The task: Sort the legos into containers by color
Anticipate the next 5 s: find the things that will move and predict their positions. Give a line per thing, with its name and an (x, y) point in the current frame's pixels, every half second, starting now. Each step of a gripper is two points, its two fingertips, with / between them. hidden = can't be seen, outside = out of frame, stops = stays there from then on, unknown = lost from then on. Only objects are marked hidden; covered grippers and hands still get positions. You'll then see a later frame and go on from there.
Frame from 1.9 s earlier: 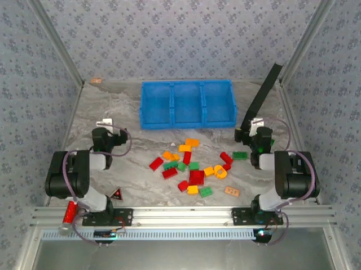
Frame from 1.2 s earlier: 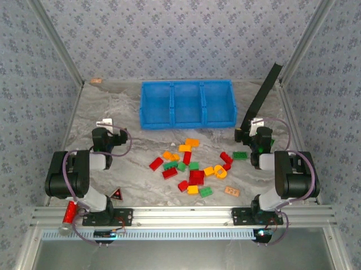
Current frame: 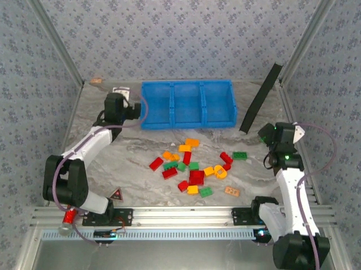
long green brick: (267, 141) (267, 141) (265, 141) (263, 140) (261, 140) (250, 135) (239, 128) (230, 108) (221, 101) (217, 105) (217, 112)
long red brick: (156, 164) (156, 164) (156, 164) (156, 164) (156, 164) hidden (156, 164) (156, 164) (155, 166) (155, 154) (157, 127)
robot's left gripper: (115, 103)/(135, 105) (125, 98)/(145, 104) (125, 99)/(146, 106) (125, 102)/(145, 109) (126, 134)/(146, 138) (139, 153)/(157, 159) (144, 159)/(162, 164) (151, 158)/(165, 163) (153, 162)/(160, 163) (154, 161)/(159, 163) (155, 121)/(161, 122)
robot's right gripper: (268, 130)/(284, 146) (260, 135)/(277, 145) (261, 135)/(278, 144) (262, 136)/(275, 141) (258, 135)/(269, 140) (244, 132)/(256, 135) (232, 123)/(245, 124) (222, 100)/(235, 99) (210, 96)/(221, 95) (212, 102)/(223, 101) (211, 107)/(224, 105)

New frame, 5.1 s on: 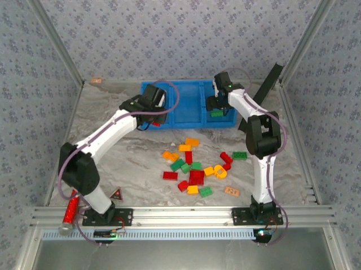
blue three-compartment bin: (188, 105) (186, 111) stops
long red brick: (157, 120) (157, 112) (157, 109) (158, 109) (159, 109) (159, 109) hidden (159, 109) (159, 109) (159, 109) hidden
robot's left gripper: (156, 114)/(162, 115) (152, 105)/(157, 105) (155, 109)/(160, 109) (154, 103)/(162, 103) (154, 99)/(164, 99) (154, 96)/(165, 96) (153, 114)/(164, 115) (150, 144)/(162, 145) (149, 154)/(161, 153) (148, 159)/(160, 157) (146, 161)/(157, 159)
robot's right gripper: (210, 107)/(224, 106) (208, 111)/(222, 109) (207, 108)/(215, 108) (198, 137)/(208, 135) (216, 149)/(228, 149) (219, 151)/(230, 150) (220, 156)/(230, 155) (221, 158)/(228, 157) (209, 136)/(214, 135) (165, 104)/(170, 102) (152, 115)/(156, 112)

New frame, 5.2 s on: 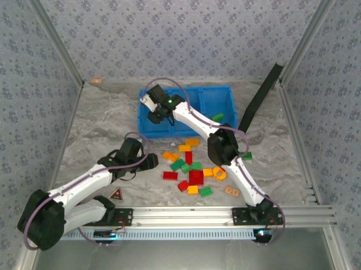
small orange brick: (167, 155) (167, 155) (167, 155) (167, 155) (169, 151) (174, 141) (179, 131) (184, 126) (188, 123) (191, 120) (191, 120)
robot's left gripper: (144, 163)/(156, 160) (147, 156)/(159, 152) (158, 154)/(171, 149) (161, 156)/(173, 150) (161, 157)/(169, 153) (162, 158)/(168, 155) (173, 133)/(180, 131) (183, 112)/(190, 110) (185, 113)/(193, 111) (185, 106)/(196, 108) (175, 142)/(186, 147)
robot's right gripper: (153, 118)/(156, 114) (151, 120)/(157, 113) (165, 104)/(175, 97) (202, 130)/(214, 127) (211, 150)/(225, 149) (215, 168)/(229, 169) (226, 163)/(240, 168) (243, 155)/(253, 167) (244, 149)/(252, 162) (243, 150)/(250, 163) (243, 152)/(250, 163)

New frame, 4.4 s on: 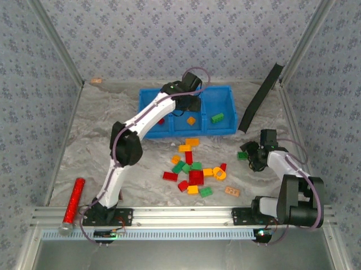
flat dark green brick: (244, 155) (245, 155) (245, 154) (246, 154) hidden hidden hidden (214, 110) stops
small red brick: (183, 186) (183, 186) (183, 186) (182, 185) (180, 184) (178, 183) (176, 182) (174, 181) (172, 179) stops
long red brick: (170, 176) (170, 176) (170, 176) (170, 176) (170, 175) (169, 175) (169, 174) (166, 174) (162, 172) stops
small green brick: (196, 166) hidden hidden hidden hidden hidden hidden hidden (204, 161) stops
robot's left gripper: (185, 107)/(196, 107) (173, 135)/(185, 139) (185, 176)/(197, 181) (188, 187)/(200, 191) (187, 189)/(200, 192) (187, 191)/(200, 193) (189, 192)/(200, 193) (187, 190)/(195, 190) (181, 156)/(189, 156) (185, 118)/(193, 118) (183, 113)/(190, 113)
robot's right gripper: (243, 150)/(250, 163) (243, 152)/(250, 163) (245, 157)/(249, 163) (244, 145)/(249, 148) (235, 118)/(241, 119) (218, 106)/(224, 106) (210, 104)/(215, 103) (212, 109)/(221, 109) (211, 104)/(223, 103) (218, 132)/(231, 132) (214, 168)/(226, 168)

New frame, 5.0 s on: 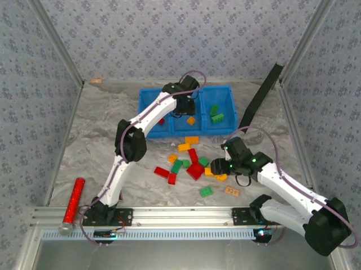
yellow ring-shaped brick: (221, 174) hidden hidden hidden hidden (221, 165) hidden hidden hidden hidden hidden
robot's left gripper: (183, 113)/(190, 113) (182, 116)/(192, 116) (184, 119)/(195, 121) (169, 133)/(181, 136) (166, 135)/(178, 137) (166, 136)/(178, 138) (160, 153)/(172, 155) (167, 177)/(180, 178) (168, 181)/(180, 182) stops
robot's right gripper: (214, 168)/(226, 167) (214, 176)/(227, 175) (213, 172)/(226, 171) (215, 174)/(229, 173) (216, 170)/(230, 170) (214, 164)/(229, 166) (218, 165)/(226, 166) (218, 162)/(225, 163) (214, 147)/(221, 146) (199, 116)/(206, 115) (182, 109)/(188, 107)

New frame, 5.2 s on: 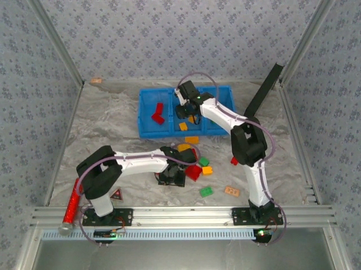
small red brick: hidden hidden (172, 179) (174, 170) (175, 162) hidden hidden (157, 111) (157, 111) hidden hidden
robot's left gripper: (167, 183)/(179, 184) (166, 182)/(178, 183) (168, 180)/(178, 180) (170, 180)/(176, 180) (170, 151)/(176, 151) (153, 106)/(159, 105) (151, 106)/(157, 105) (153, 112)/(160, 111) (152, 110)/(160, 109) (152, 113)/(162, 113) (160, 147)/(169, 150)
robot's right gripper: (180, 113)/(186, 111) (181, 114)/(187, 112) (180, 113)/(188, 110) (185, 101)/(196, 98) (209, 130)/(229, 126) (205, 179)/(224, 174) (201, 192)/(221, 187) (202, 193)/(220, 188) (202, 194)/(217, 189) (205, 189)/(214, 186) (218, 146)/(227, 145)

